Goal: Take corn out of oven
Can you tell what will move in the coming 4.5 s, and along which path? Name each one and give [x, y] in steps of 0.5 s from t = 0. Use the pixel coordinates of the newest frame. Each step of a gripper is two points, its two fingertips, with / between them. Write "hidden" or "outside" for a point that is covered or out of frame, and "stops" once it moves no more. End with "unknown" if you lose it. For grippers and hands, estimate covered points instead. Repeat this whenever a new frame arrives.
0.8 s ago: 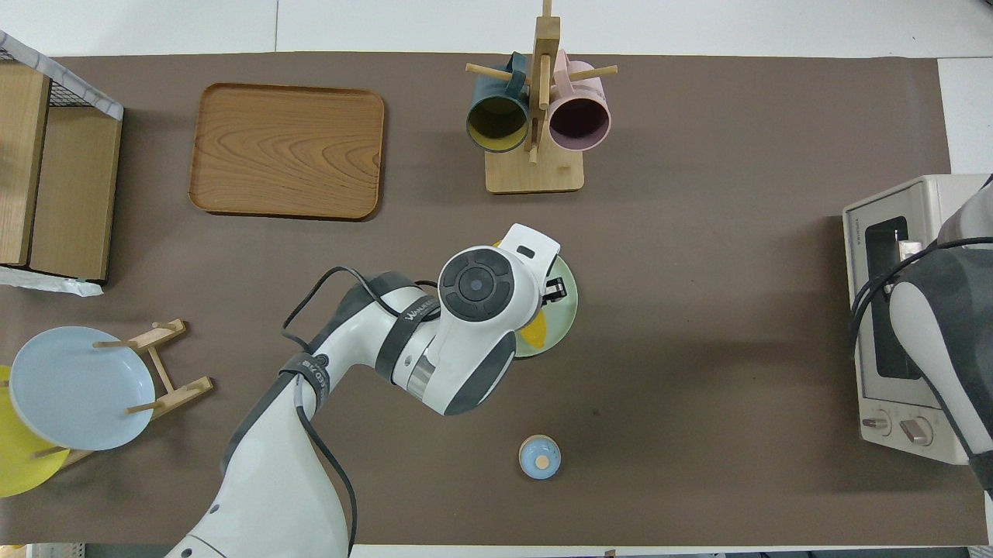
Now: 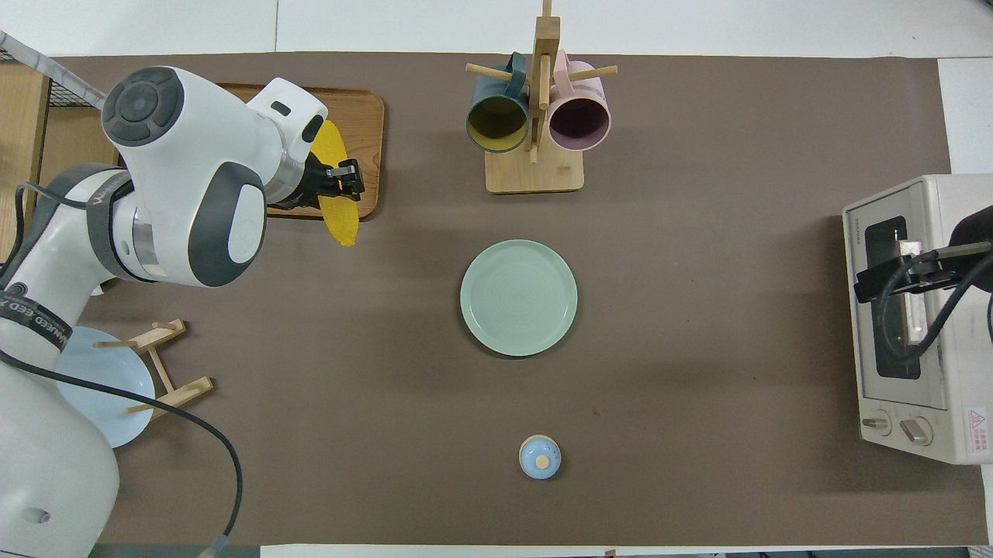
yellow corn cob: [335, 183] [320, 164] [303, 144] [287, 130] stops
robot's left gripper: [352, 190]/[320, 198] [331, 178]/[300, 187] [324, 149]/[294, 157] [299, 135]/[270, 139] [304, 144]/[276, 147] [303, 134]/[250, 140] [218, 140]/[153, 148] [135, 204]/[53, 212] [92, 258]/[9, 270] [105, 254]/[22, 265]
robot's right gripper: [941, 280]/[862, 293] [902, 277]/[824, 294] [892, 273]/[812, 289] [858, 277]/[777, 290] [875, 280]/[794, 290] [886, 275]/[804, 283] [874, 270]/[793, 280] [890, 268]/[807, 276] stops

